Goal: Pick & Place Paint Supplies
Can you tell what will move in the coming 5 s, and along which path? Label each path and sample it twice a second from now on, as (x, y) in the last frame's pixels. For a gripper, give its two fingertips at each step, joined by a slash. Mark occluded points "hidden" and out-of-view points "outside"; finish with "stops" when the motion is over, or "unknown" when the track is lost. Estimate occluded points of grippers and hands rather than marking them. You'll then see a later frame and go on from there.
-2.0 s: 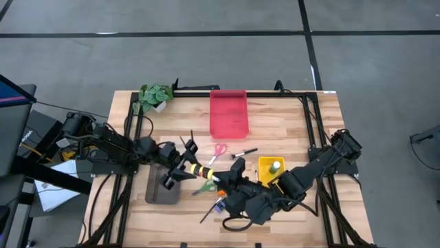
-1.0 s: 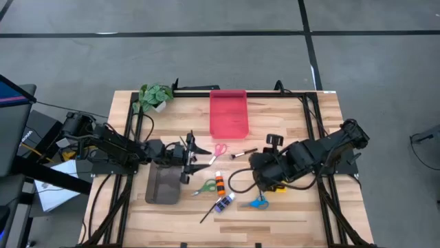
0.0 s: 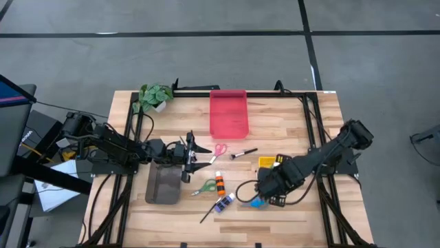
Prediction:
robot's left gripper: (212, 153)/(211, 164) (212, 153)/(211, 164) (212, 153)/(211, 164) (212, 154)/(211, 164) (212, 152)/(211, 163) (212, 153)/(212, 163) (212, 153)/(211, 163) (212, 153)/(212, 163) (216, 172)/(214, 184) (227, 184)/(227, 197) (229, 191)/(231, 202)
robot's right gripper: (276, 184)/(277, 178) (279, 181)/(280, 176) (278, 181)/(279, 176) (277, 180)/(278, 175) (278, 182)/(279, 177) (277, 180)/(278, 175) (277, 181)/(279, 173) (278, 181)/(281, 173) (274, 178)/(276, 169) (277, 183)/(278, 173) (277, 185)/(278, 176)

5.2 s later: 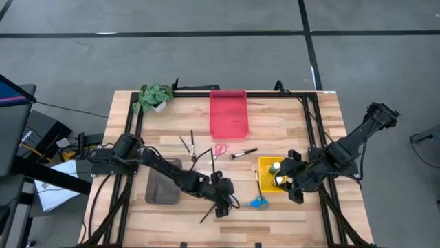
purple paint bottle: hidden (221, 203) (230, 206) (237, 210) (233, 210) (229, 210) (226, 210) (227, 210) (228, 211) (233, 216) (234, 212)
robot's left gripper: (231, 190)/(233, 202) (231, 192)/(233, 201) (234, 194)/(235, 197) (236, 197)/(236, 200) (239, 203)/(235, 215) (223, 203)/(225, 213) (215, 207)/(221, 215) (226, 205)/(232, 210) (225, 206)/(230, 210) (228, 214)/(233, 218) (231, 212)/(233, 215)
robot's right gripper: (277, 186)/(277, 176) (276, 186)/(276, 177) (276, 187)/(276, 177) (276, 188)/(276, 178) (275, 189)/(275, 179) (273, 190)/(273, 180) (275, 192)/(274, 183) (276, 195)/(275, 185) (278, 197)/(277, 187) (280, 200)/(279, 190) (279, 201)/(277, 191)

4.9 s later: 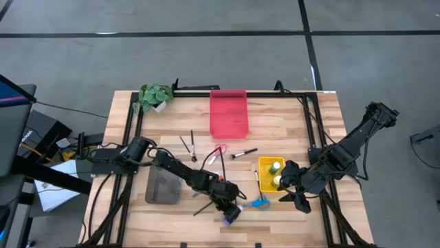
purple paint bottle: (233, 216) (239, 196) (238, 184) (240, 179) (243, 176) (243, 175) (243, 175) (245, 173) (253, 170) (263, 167) (267, 163)
robot's left gripper: (230, 213)/(232, 216) (240, 193)/(241, 198) (241, 180)/(241, 186) (242, 175)/(242, 181) (243, 171)/(244, 177) (244, 171)/(244, 176) (244, 171)/(244, 177) (238, 170)/(239, 180) (235, 170)/(236, 180) stops
robot's right gripper: (279, 201)/(278, 191) (275, 197)/(274, 186) (257, 183)/(258, 172) (244, 175)/(244, 165) (242, 182)/(241, 173) (243, 181)/(242, 171) (243, 180)/(242, 172) (243, 176)/(243, 170) (252, 172)/(253, 165) (260, 167)/(262, 161) (266, 163)/(267, 157)

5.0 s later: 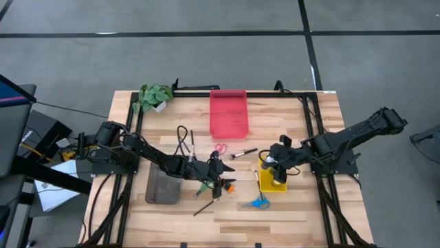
robot's left gripper: (235, 171)/(236, 180) (235, 171)/(236, 179) (235, 171)/(236, 179) (235, 171)/(236, 179) (235, 172)/(236, 179) (235, 171)/(236, 179) (228, 182)/(225, 191) (226, 180)/(223, 191) (217, 173)/(215, 183) stops
robot's right gripper: (266, 163)/(267, 157) (267, 165)/(268, 160) (266, 166)/(267, 161) (265, 169)/(266, 164) (263, 171)/(264, 162) (262, 170)/(263, 159) (261, 180)/(262, 170) (256, 181)/(257, 171) stops

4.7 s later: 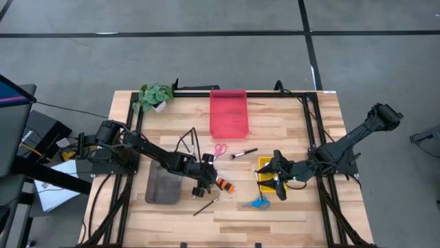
orange paint bottle: (223, 184) (223, 184) (224, 183) (224, 182) (227, 180) (229, 178) (231, 177) (230, 175) (223, 173) (218, 172) (218, 172)
robot's left gripper: (216, 175)/(214, 183) (217, 176)/(215, 184) (217, 178)/(215, 184) (217, 178)/(215, 184) (220, 177)/(219, 181) (222, 176)/(221, 181) (224, 173)/(223, 179) (225, 167)/(224, 173) (215, 173)/(214, 178) (212, 165)/(211, 170) (216, 170)/(214, 174)
robot's right gripper: (257, 183)/(257, 173) (257, 183)/(257, 173) (258, 184)/(258, 173) (258, 184)/(257, 173) (255, 182)/(256, 172) (242, 179)/(243, 168) (237, 178)/(237, 172) (237, 179)/(237, 178) (236, 181)/(236, 180) (238, 180)/(238, 179) (250, 177)/(250, 176)

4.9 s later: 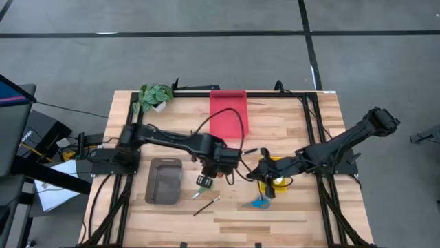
robot's left gripper: (216, 168)/(214, 173) (217, 172)/(215, 177) (215, 169)/(213, 173) (212, 167)/(210, 172) (214, 166)/(211, 174) (211, 156)/(207, 167) (204, 156)/(203, 166) (191, 150)/(192, 158) stops
robot's right gripper: (247, 177)/(246, 176) (253, 178)/(253, 177) (253, 178)/(253, 177) (253, 178)/(253, 177) (253, 178)/(253, 177) (253, 178)/(253, 177) (247, 172)/(248, 164) (228, 170)/(228, 157) (213, 166)/(213, 153) (211, 173)/(211, 161) (211, 174)/(212, 162)

